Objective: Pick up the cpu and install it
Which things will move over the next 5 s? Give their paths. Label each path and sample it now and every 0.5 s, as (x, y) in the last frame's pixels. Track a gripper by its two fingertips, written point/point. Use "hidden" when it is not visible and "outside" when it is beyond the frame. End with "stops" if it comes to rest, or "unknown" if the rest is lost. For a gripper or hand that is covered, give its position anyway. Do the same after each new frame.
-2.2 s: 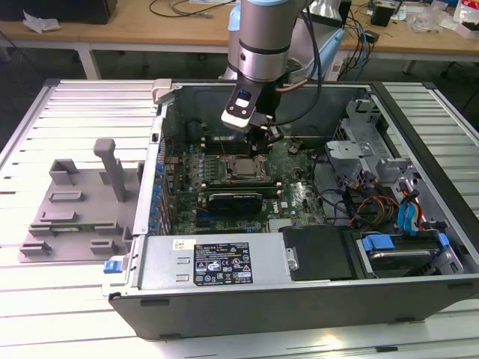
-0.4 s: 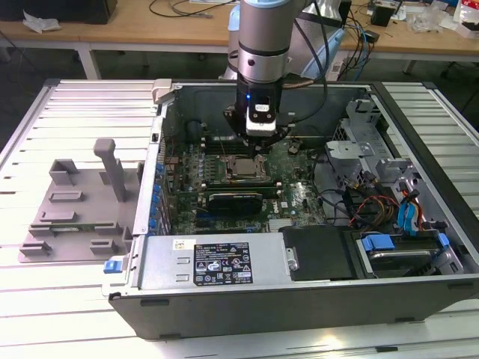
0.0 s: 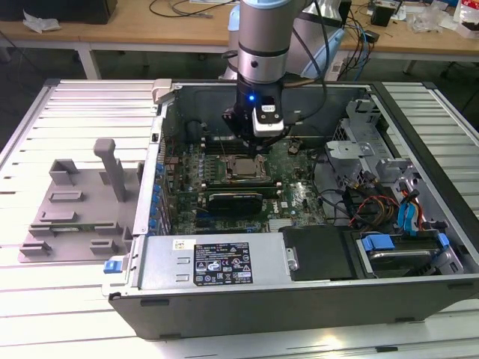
metal CPU socket lever with bent handle: (255, 166) (255, 166) (255, 166) (255, 166) (255, 167) (253, 167) (250, 168) (248, 170) (246, 171) (245, 173) (244, 175)
gripper: (254, 157)/(253, 157) (254, 157)/(253, 157) (254, 157)/(253, 157) (254, 158)/(253, 158) (254, 159)/(253, 159) (251, 161)/(250, 161) (245, 162)/(244, 162) (240, 164)/(240, 164) (237, 166)/(237, 166) (234, 167)/(233, 167) (231, 169)/(230, 169)

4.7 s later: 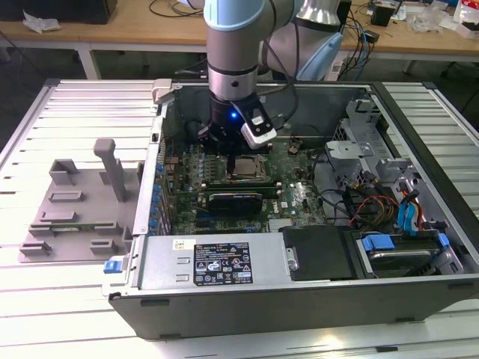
gripper: (232, 167)/(232, 167) (230, 169)/(230, 169) (230, 169)/(230, 169) (230, 168)/(230, 168) (229, 171)/(229, 171) (229, 170)/(229, 170) (229, 167)/(229, 167) (229, 170)/(229, 170) (229, 165)/(229, 165) (233, 161)/(232, 161) (248, 161)/(248, 161)

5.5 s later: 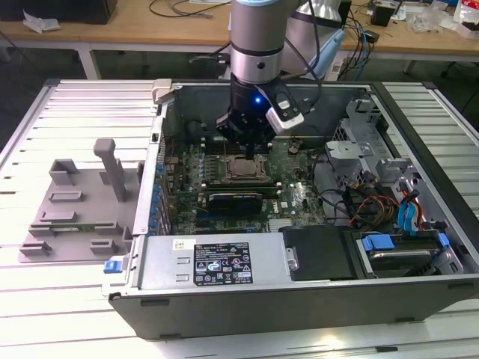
gripper: (250, 158)/(249, 158) (250, 154)/(250, 154) (250, 154)/(250, 154) (250, 154)/(250, 154) (250, 152)/(250, 152) (251, 146)/(250, 146) (251, 144)/(250, 144) (230, 145)/(229, 145) (221, 145)/(221, 145) stops

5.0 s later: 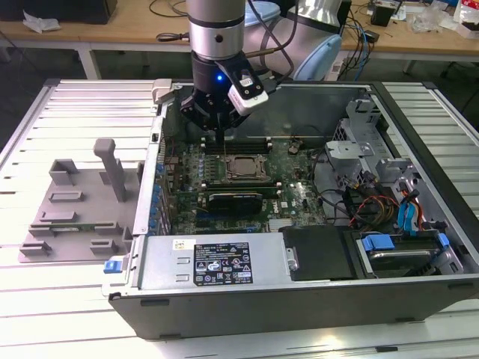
gripper: (221, 144)/(221, 144) (221, 144)/(221, 144) (221, 143)/(220, 143) (221, 143)/(220, 143) (221, 143)/(220, 143) (220, 139)/(220, 139) (218, 137)/(217, 137) (217, 137)/(217, 137) (217, 136)/(217, 136) (221, 137)/(221, 137) (229, 137)/(229, 137)

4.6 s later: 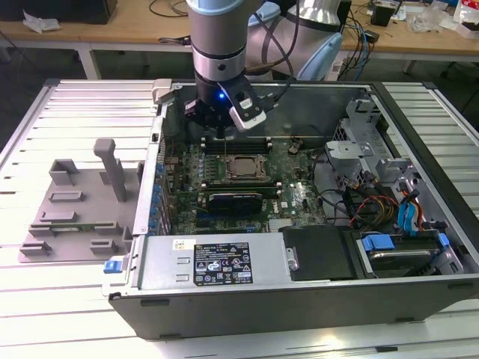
thin metal CPU socket lever: (225, 146) (233, 146) (237, 147) (237, 147) (237, 147) (237, 147) (238, 147) stops
gripper: (222, 137)/(222, 137) (229, 137)/(229, 137) (229, 139)/(229, 139) (232, 141)/(232, 141) (235, 143)/(235, 143) (236, 144)/(236, 144) (238, 147)/(237, 147) (238, 147)/(237, 147) (241, 147)/(240, 147) stops

